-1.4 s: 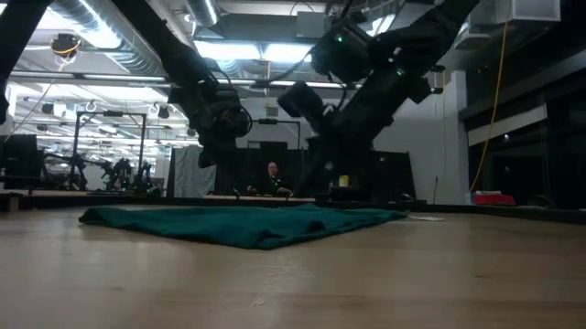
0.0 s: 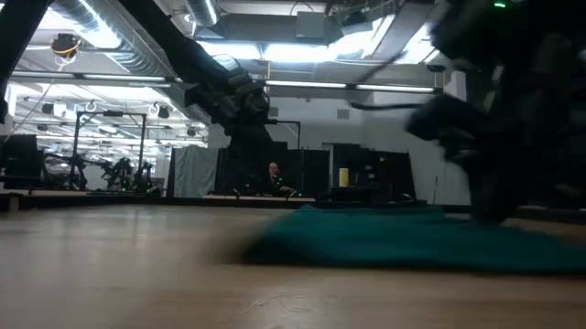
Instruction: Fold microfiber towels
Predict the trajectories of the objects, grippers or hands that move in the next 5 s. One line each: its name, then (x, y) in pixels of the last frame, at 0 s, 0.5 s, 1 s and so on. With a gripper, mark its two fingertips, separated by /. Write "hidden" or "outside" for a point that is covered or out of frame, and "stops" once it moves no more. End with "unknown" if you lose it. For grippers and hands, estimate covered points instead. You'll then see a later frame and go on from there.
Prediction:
green microfiber towel: (412, 241) (421, 237) (430, 234) (435, 231) stops
robot's left gripper: (272, 153)/(274, 147) (285, 142)/(287, 136) (297, 179)/(301, 173) (301, 188)/(306, 180) (295, 203)/(302, 194) (294, 207)/(302, 198) (293, 210)/(299, 204) (299, 203)/(306, 196) (298, 207)/(299, 206) stops
robot's right gripper: (490, 250)/(490, 250) (420, 134)/(436, 147) (396, 142)/(403, 148) (381, 118)/(388, 127) (362, 101)/(369, 110) (349, 96)/(353, 103) (350, 93)/(355, 102) (352, 94)/(356, 102) (359, 106)/(363, 113) (388, 173)/(393, 179) (400, 194)/(414, 207)

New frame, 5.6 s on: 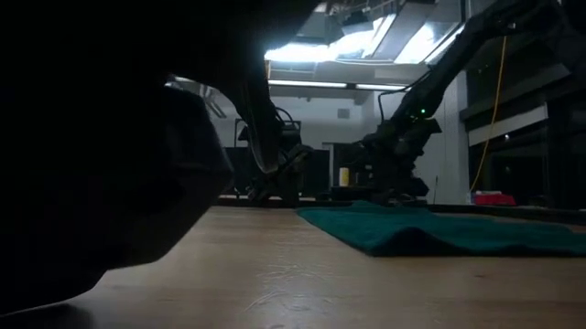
green microfiber towel: (433, 229) (433, 229) (433, 229) (433, 229) (433, 229) (433, 229) (433, 229) (433, 229) (430, 229) (428, 228) (413, 221)
robot's left gripper: (298, 207)/(298, 207) (298, 207)/(298, 207) (298, 207)/(298, 207) (298, 208)/(298, 208) (298, 208)/(298, 208) (298, 208)/(298, 208) (298, 208)/(298, 208) (298, 208)/(298, 208) (298, 208)/(298, 208) (298, 208)/(298, 208) (308, 186)/(308, 186)
robot's right gripper: (370, 189)/(381, 201) (390, 194)/(403, 204) (391, 200)/(406, 212) (379, 196)/(392, 208) (378, 187)/(391, 198) (381, 198)/(395, 210) (390, 202)/(404, 212) (388, 203)/(401, 212) (375, 200)/(389, 211) (389, 212)/(390, 212) (375, 186)/(375, 186)

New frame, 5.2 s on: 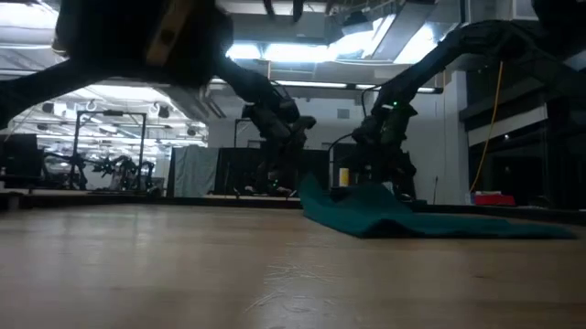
green microfiber towel: (403, 216) (387, 197) (374, 178) (387, 170) (390, 162) (394, 156) (400, 191) (403, 213) stops
robot's left gripper: (309, 172)/(309, 172) (320, 145)/(320, 145) (328, 105)/(328, 105) (360, 88)/(360, 88) (363, 76)/(363, 76) (359, 62)/(359, 62) (361, 60)/(365, 55) (339, 55)/(343, 50) (321, 114)/(325, 112) (323, 133)/(326, 131) (323, 140)/(326, 138)
robot's right gripper: (374, 182)/(374, 182) (381, 142)/(381, 142) (412, 139)/(412, 139) (440, 127)/(440, 127) (446, 125)/(446, 125) (454, 118)/(454, 118) (476, 102)/(477, 118) (496, 81)/(500, 115) (446, 110)/(454, 129) (476, 141)/(489, 161) (478, 180)/(490, 194)

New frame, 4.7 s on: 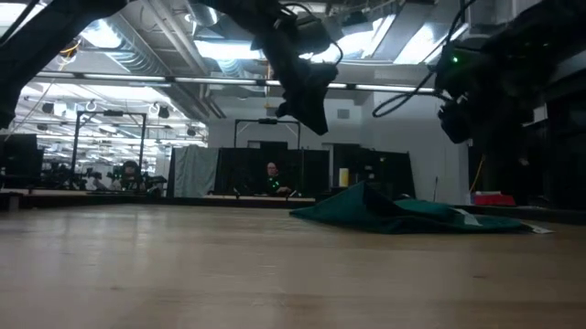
green microfiber towel: (403, 213) (402, 213) (401, 213) (403, 213) (412, 211) (430, 209) (450, 208) (461, 210) stops
robot's left gripper: (323, 133)/(326, 131) (322, 144)/(325, 142) (323, 152)/(326, 150) (323, 152)/(326, 150) (321, 152)/(323, 150) (322, 152)/(324, 150) (323, 151)/(326, 149) (329, 148)/(332, 146) (360, 163)/(363, 160) (389, 172)/(391, 167) (395, 199)/(397, 195)
robot's right gripper: (480, 155)/(493, 172) (480, 191)/(492, 203) (470, 208)/(484, 221) (467, 219)/(468, 220) (462, 185)/(462, 185) (471, 168)/(471, 168) (493, 179)/(493, 179) (483, 184)/(486, 186) (463, 149)/(483, 168) (446, 116)/(461, 129) (468, 142)/(482, 153)

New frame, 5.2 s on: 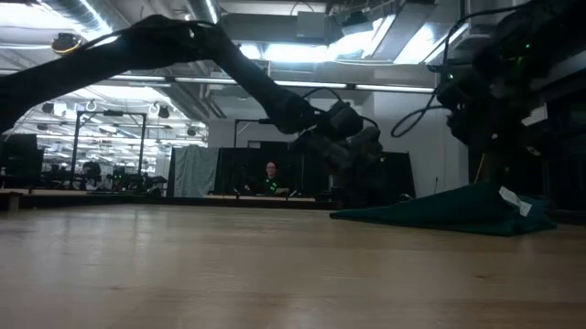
green microfiber towel: (461, 212) (461, 212) (461, 211) (496, 202) (507, 206) (508, 214) (508, 214) (485, 213) (435, 209) stops
robot's left gripper: (398, 206)/(399, 201) (399, 205)/(401, 201) (400, 205)/(401, 201) (399, 206)/(401, 201) (397, 207)/(399, 203) (408, 159)/(409, 154) (414, 202)/(416, 197) (383, 252)/(386, 249) (343, 244)/(346, 241) stops
robot's right gripper: (479, 156)/(494, 167) (467, 182)/(483, 194) (476, 197)/(477, 198) (524, 165)/(525, 165) (485, 135)/(502, 145) (465, 123)/(486, 138) (462, 125)/(475, 135) (464, 126)/(473, 134) (475, 128)/(485, 138) (474, 192)/(485, 199) (458, 180)/(470, 189)

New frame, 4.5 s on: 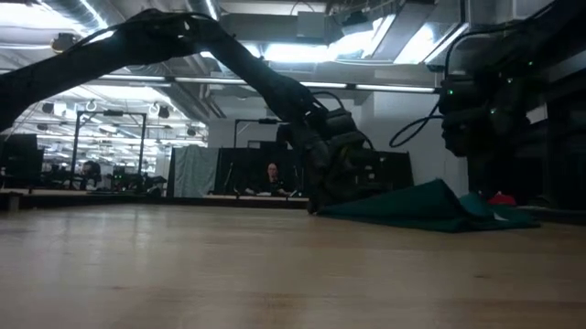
robot's left gripper: (343, 243)/(343, 242) (343, 242)/(344, 242) (344, 242)/(344, 241) (344, 241)/(345, 241) (344, 241)/(345, 241) (349, 240)/(350, 239) (349, 239)/(350, 239) (352, 239)/(353, 238) (355, 239)/(355, 238) (353, 240)/(354, 239) (351, 242)/(352, 242)
robot's right gripper: (474, 192)/(485, 199) (458, 180)/(470, 189) (456, 184)/(467, 191) (449, 190)/(461, 201) (441, 146)/(456, 160) (457, 164)/(477, 180) (413, 149)/(432, 169) (407, 186)/(409, 188) (337, 211)/(338, 212) (352, 87)/(366, 108) (358, 21)/(373, 48)

